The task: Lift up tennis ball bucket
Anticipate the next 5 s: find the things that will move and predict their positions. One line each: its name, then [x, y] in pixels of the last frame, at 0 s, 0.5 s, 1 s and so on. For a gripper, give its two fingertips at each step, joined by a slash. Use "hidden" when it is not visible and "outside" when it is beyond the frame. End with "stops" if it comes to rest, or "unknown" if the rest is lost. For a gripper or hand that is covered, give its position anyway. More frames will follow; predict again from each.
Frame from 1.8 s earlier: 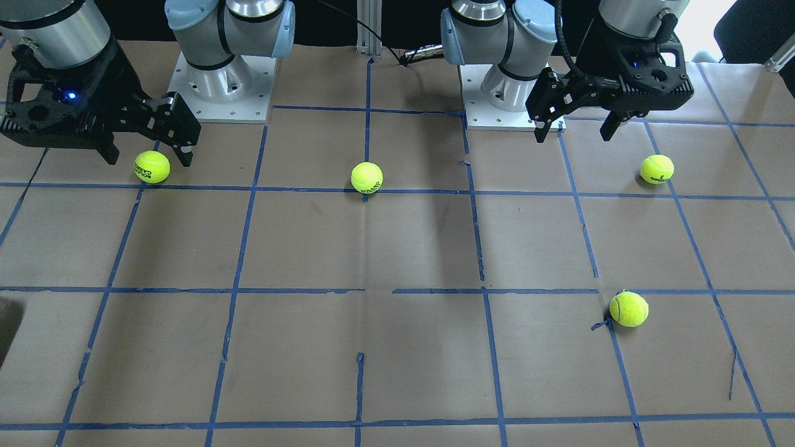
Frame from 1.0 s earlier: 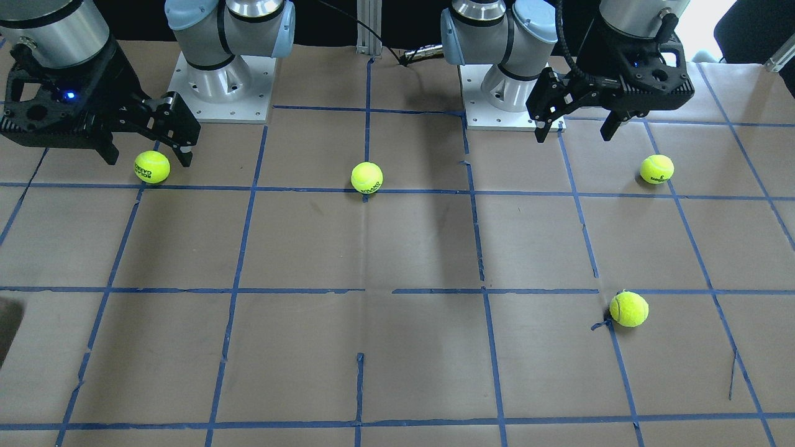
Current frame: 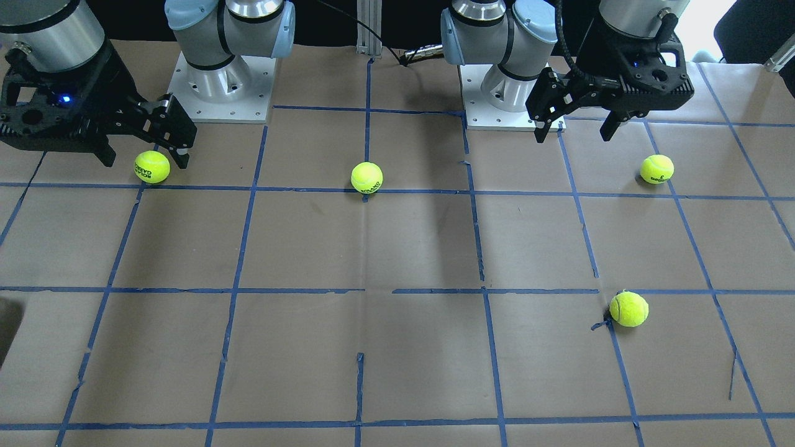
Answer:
robot's right gripper: [181, 163]/[113, 160] [160, 183]/[93, 178] [84, 285]/[19, 276] outside outside outside outside outside outside outside [117, 383]/[75, 398]

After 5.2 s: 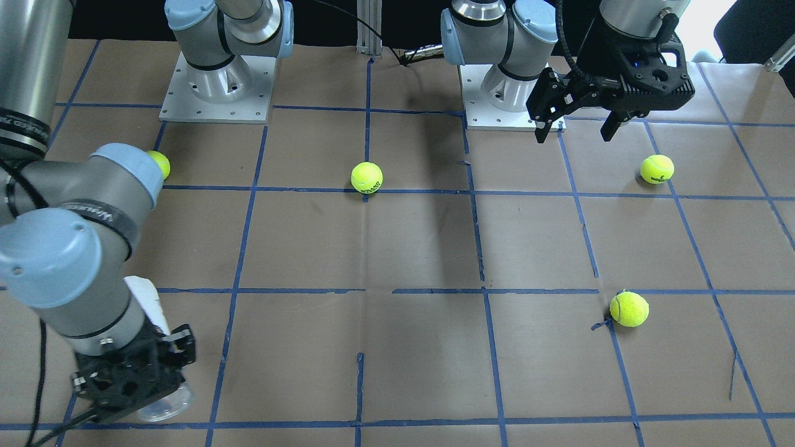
clear tennis ball can with white label: [152, 349] [230, 333] [308, 318] [383, 303] [393, 304] [403, 305] stops
robot's left gripper: [602, 137]/[541, 139] [602, 137]/[541, 139] [602, 137]/[542, 139] [602, 136]/[542, 138] [601, 137]/[540, 139] [601, 137]/[540, 139] [602, 146]/[544, 148] [579, 182]/[532, 177] [540, 237]/[501, 227] [496, 274]/[468, 262] [467, 287]/[444, 273]
robot's right gripper: [171, 378]/[131, 396] [315, 345]/[289, 370] [377, 319]/[362, 347] [428, 285]/[428, 314] [448, 271]/[451, 306] [425, 261]/[420, 309] [305, 257]/[270, 312] [223, 172]/[166, 221] [207, 141]/[140, 177] [174, 152]/[100, 170] [172, 143]/[100, 150]

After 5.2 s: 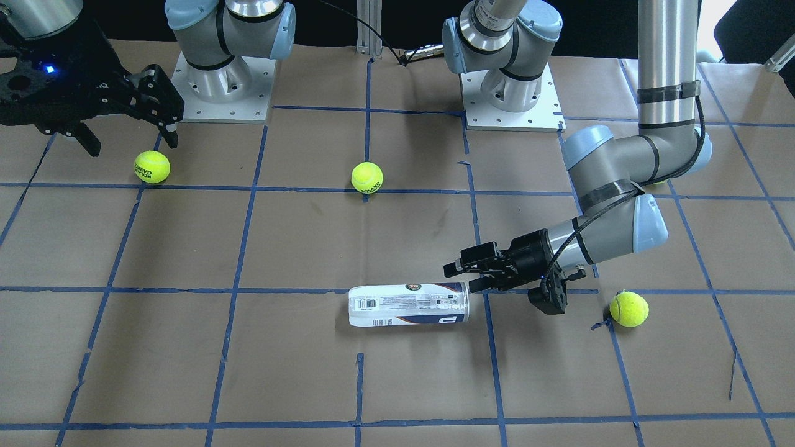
clear tennis ball can with white label: [409, 305] [408, 303] [408, 300] [410, 299] [453, 313] [495, 326] [479, 332] [463, 337] [447, 342] [454, 344] [459, 343]
robot's left gripper: [461, 291]/[438, 276] [456, 297]/[433, 283] [444, 294]/[434, 288] [438, 276]/[436, 275] [450, 284]/[448, 284] [480, 293]/[476, 292] [462, 298]/[459, 298] [433, 321]/[430, 320] [425, 321]/[422, 320] [437, 321]/[412, 313] [470, 300]/[410, 283]
robot's right gripper: [176, 143]/[105, 149] [189, 139]/[121, 141] [194, 131]/[127, 133] [197, 127]/[130, 129] [196, 127]/[129, 129] [189, 126]/[121, 126] stops

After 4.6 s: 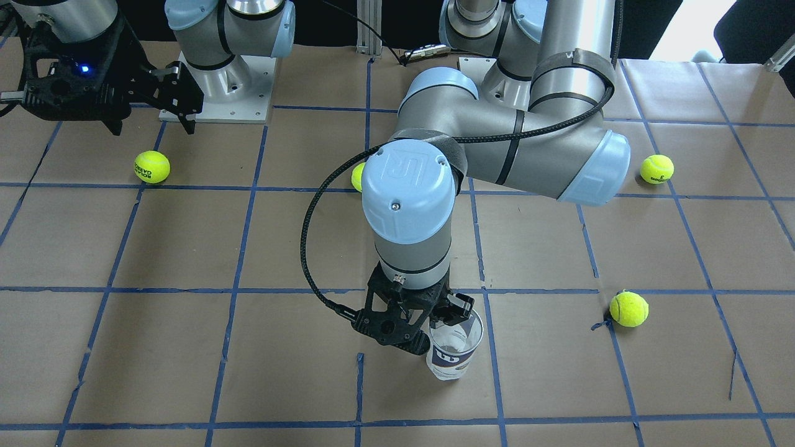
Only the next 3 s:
robot's left gripper: [440, 321]/[411, 311] [478, 292]/[415, 275] [544, 219]/[473, 206] [568, 162]/[506, 156] [577, 157]/[517, 158] stops

